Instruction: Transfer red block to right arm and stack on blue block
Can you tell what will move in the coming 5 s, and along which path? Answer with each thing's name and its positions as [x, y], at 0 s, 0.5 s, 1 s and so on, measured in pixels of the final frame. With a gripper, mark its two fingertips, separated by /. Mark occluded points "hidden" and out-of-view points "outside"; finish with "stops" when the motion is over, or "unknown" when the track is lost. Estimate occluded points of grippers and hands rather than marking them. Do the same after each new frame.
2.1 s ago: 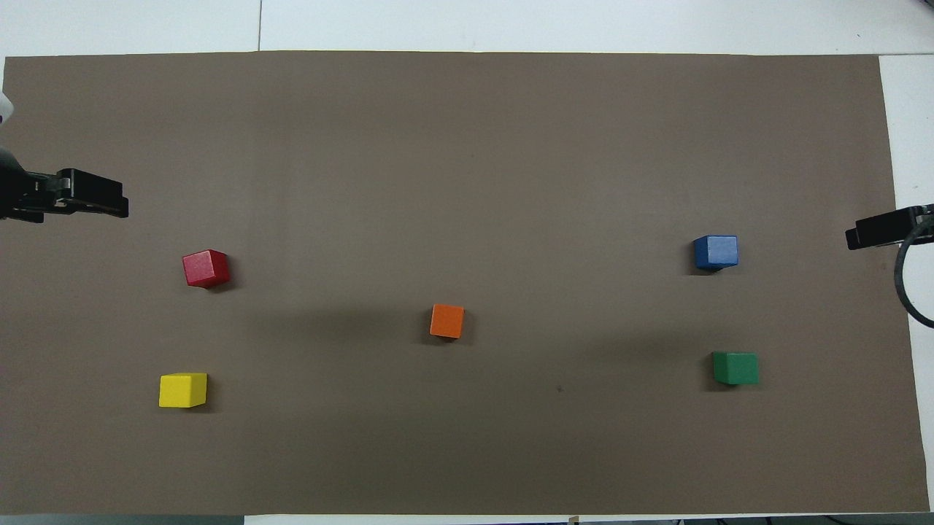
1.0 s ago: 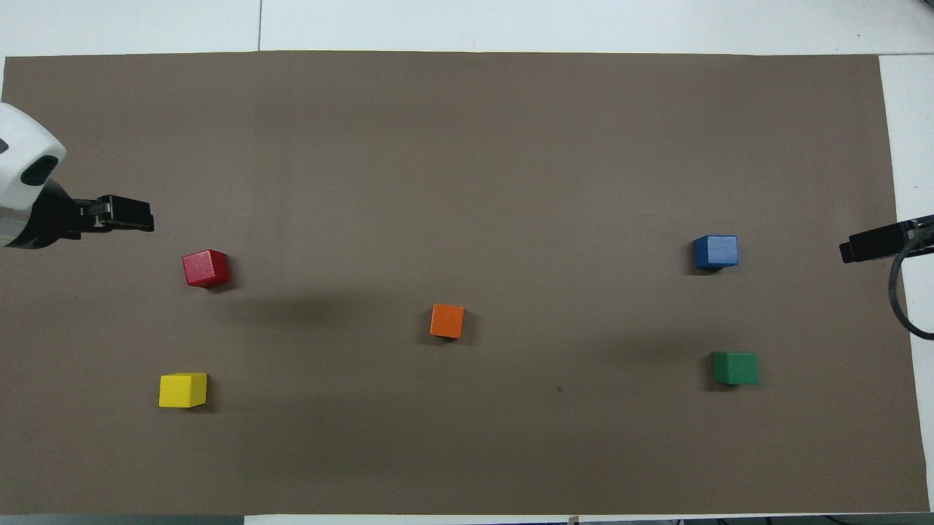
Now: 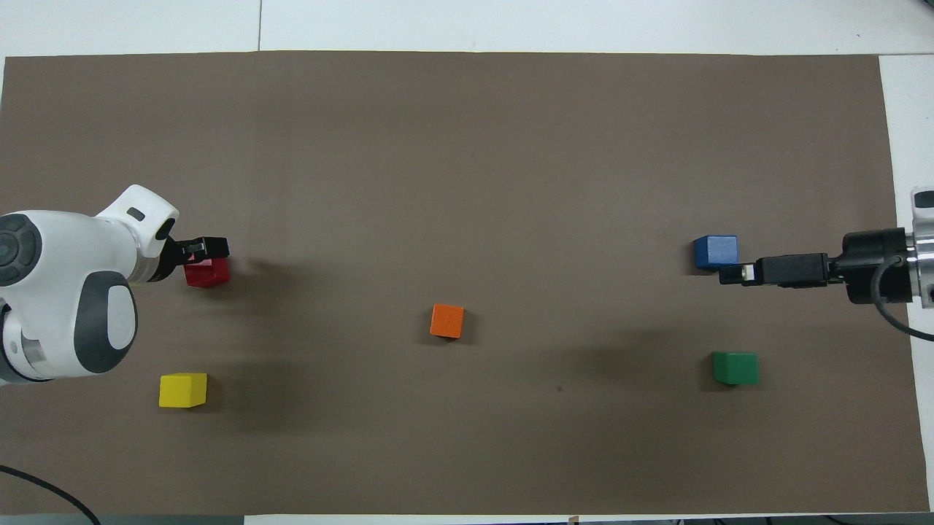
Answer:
red block: [207, 270] [209, 271] [214, 274] [280, 268] [408, 292] [512, 331] [526, 356] [520, 359] [517, 351] [513, 337] [530, 315]
robot's left gripper: [220, 247]/[168, 258] [226, 262]/[182, 271] [228, 263]/[199, 274] [283, 236]/[258, 268] [411, 260]/[401, 309] [534, 303]/[532, 353] [525, 332]/[525, 380] [519, 330]/[524, 378] [507, 317]/[516, 380] [405, 254]/[412, 333] [255, 211]/[236, 281]
robot's right gripper: [737, 277]/[718, 275] [685, 295]/[697, 297] [640, 298]/[681, 303] [594, 315]/[652, 314] [551, 320]/[612, 311] [513, 336]/[579, 323] [503, 342]/[568, 328] [491, 355]/[529, 349] [491, 353]/[529, 348] [489, 342]/[526, 336] [501, 314]/[527, 304]

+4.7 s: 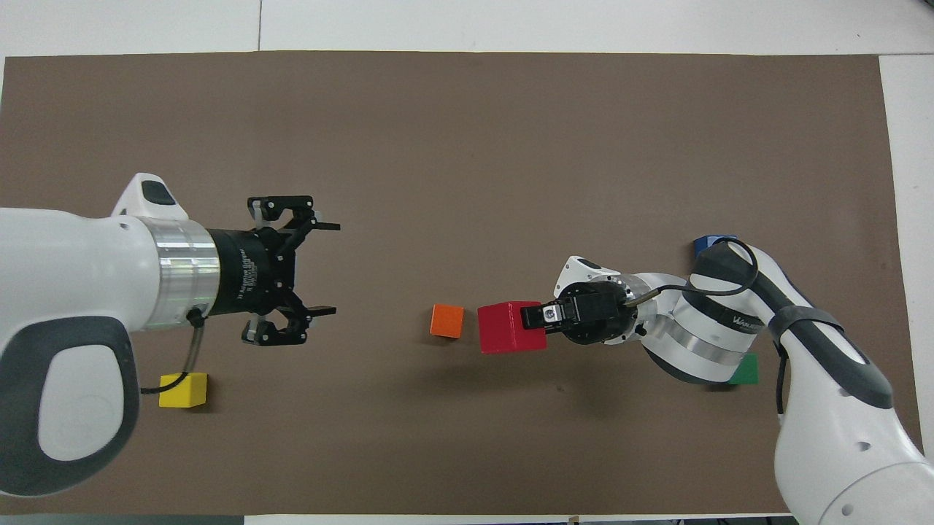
red block: [512, 328] [546, 304] [616, 320] [699, 304] [720, 280] [736, 260] [730, 254] stops
robot's left gripper: [336, 227]/[334, 304] [200, 213]/[159, 269] [125, 228]/[47, 249] [107, 205]/[29, 225] [127, 215]/[48, 233] [121, 238]/[39, 255] [122, 230]/[40, 247] [118, 227]/[36, 244] [115, 224]/[32, 239] stops
robot's right gripper: [489, 327]/[523, 319] [526, 306]/[544, 295] [607, 321]/[598, 315] [706, 301]/[676, 300] [763, 270]/[727, 271] [748, 258]/[715, 257] [746, 251]/[714, 250] [746, 251]/[714, 248] [759, 252]/[705, 247] [803, 220]/[741, 222] [878, 239]/[804, 245]

